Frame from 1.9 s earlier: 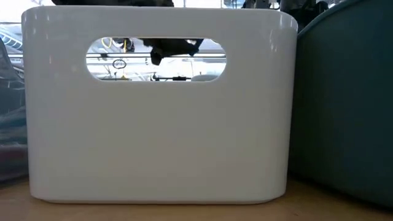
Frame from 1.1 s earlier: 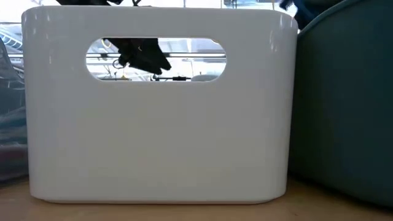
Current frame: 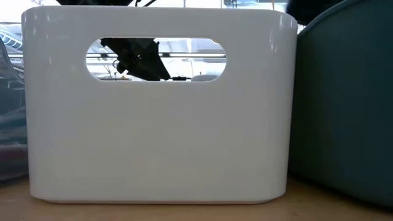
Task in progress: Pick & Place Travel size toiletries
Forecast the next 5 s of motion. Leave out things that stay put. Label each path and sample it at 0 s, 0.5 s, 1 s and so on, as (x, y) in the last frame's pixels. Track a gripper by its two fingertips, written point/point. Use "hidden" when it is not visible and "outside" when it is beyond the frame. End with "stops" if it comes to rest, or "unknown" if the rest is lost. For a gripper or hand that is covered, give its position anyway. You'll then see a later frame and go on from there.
left gripper: (158, 83)/(169, 78) (152, 99)/(165, 94) (147, 119)/(162, 114) (141, 139)/(160, 133) (139, 151)/(158, 145) (142, 144)/(156, 139) (142, 125)/(151, 122) (134, 139)/(150, 134) (132, 148)/(149, 143) (138, 150)/(149, 147) (136, 145)/(144, 142)
right gripper: (302, 45)/(316, 51) (280, 41)/(290, 51) (258, 48)/(268, 58) (237, 55)/(246, 66) (223, 59)/(233, 70) (224, 60)/(233, 70) stops

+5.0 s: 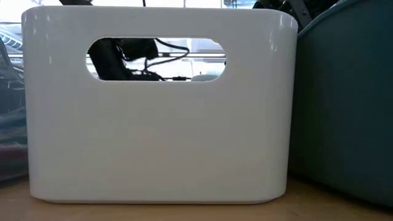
blue disposable razor: hidden hidden hidden hidden hidden (191, 44) (193, 46) (195, 45) (196, 42) (204, 42) hidden
left gripper: (136, 145)/(144, 142) (139, 111)/(147, 108) (139, 131)/(148, 127) (139, 150)/(148, 147) (146, 101)/(154, 97) (194, 41)/(199, 37) (197, 43)/(202, 39) (198, 43)/(203, 39) (197, 41)/(202, 37) (201, 30)/(207, 27) (171, 55)/(177, 52)
right gripper: (225, 63)/(235, 72) (225, 63)/(235, 72) (225, 63)/(235, 72) (225, 63)/(235, 72) (225, 63)/(235, 72) (218, 26)/(228, 39) (210, 24)/(219, 36) (205, 24)/(212, 34) (205, 26)/(210, 33) (210, 27)/(214, 32) (292, 33)/(298, 37)

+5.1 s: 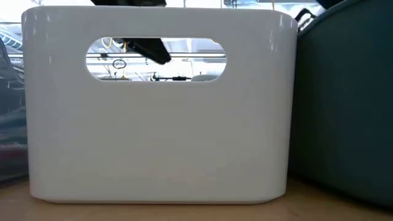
left gripper: (163, 63)/(170, 59) (154, 71)/(161, 66) (126, 90)/(138, 85) (114, 106)/(137, 101) (114, 113)/(140, 109) (122, 114)/(147, 111) (130, 116)/(153, 114) (117, 127)/(137, 126) (91, 144)/(104, 144) (98, 135)/(107, 134) (141, 90)/(148, 87)
right gripper: (312, 35)/(319, 39) (325, 56)/(335, 60) (297, 56)/(308, 64) (278, 49)/(289, 59) (264, 47)/(274, 57) (254, 47)/(264, 57) (245, 47)/(254, 58) (240, 47)/(249, 58) (239, 47)/(248, 58) (238, 46)/(247, 56) (232, 36)/(241, 47)

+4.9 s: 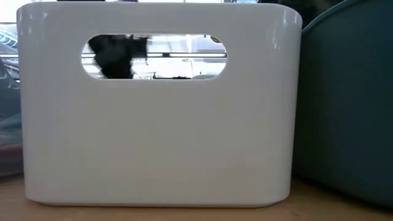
left gripper: (127, 107)/(134, 104) (199, 22)/(204, 17) (201, 26)/(206, 21) (203, 28)/(208, 23) (201, 27)/(206, 21) (189, 22)/(194, 11) (172, 37)/(179, 26) (168, 48)/(176, 37) (167, 50)/(175, 40) (166, 52)/(175, 42) (166, 53)/(174, 44)
right gripper: (235, 41)/(244, 52) (218, 18)/(227, 30) (211, 21)/(218, 31) (205, 24)/(211, 32) (208, 25)/(212, 30) (233, 18)/(239, 24) (301, 30)/(307, 35) (314, 45)/(323, 51) (289, 44)/(300, 52) (298, 55)/(310, 62) (309, 86)/(323, 91)

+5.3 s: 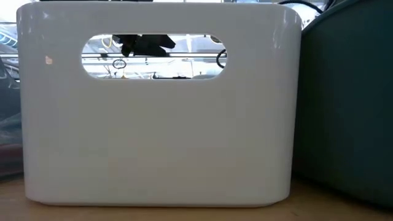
left gripper: (166, 55)/(174, 45) (166, 55)/(174, 45) (166, 55)/(174, 45) (166, 55)/(174, 45) (168, 62)/(176, 53) (170, 75)/(179, 66) (177, 118)/(194, 109) (176, 135)/(193, 128) (169, 136)/(185, 133) (172, 115)/(184, 111) (175, 93)/(183, 90)
right gripper: (305, 109)/(321, 112) (306, 109)/(316, 112) (287, 74)/(295, 79) (295, 51)/(304, 56) (300, 45)/(309, 53) (279, 42)/(290, 52) (252, 43)/(262, 54) (243, 44)/(253, 55) stops

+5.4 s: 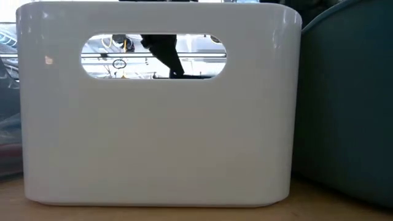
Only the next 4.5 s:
blue disposable razor: (192, 77) (197, 71) (201, 65) (203, 62) (206, 59) (209, 55) hidden hidden hidden hidden
left gripper: (178, 76)/(183, 73) (183, 69)/(188, 67) (187, 63)/(193, 61) (191, 59)/(196, 56) (190, 45)/(197, 41) (181, 40)/(192, 34) (166, 66)/(183, 61) (152, 92)/(173, 87) (137, 125)/(163, 122) (136, 137)/(161, 135)
right gripper: (239, 44)/(249, 55) (237, 47)/(246, 59) (234, 50)/(243, 64) (232, 56)/(239, 67) (231, 60)/(235, 66) (238, 57)/(243, 63) (257, 52)/(263, 58) (276, 48)/(283, 54) (276, 47)/(285, 55) (266, 50)/(276, 59)

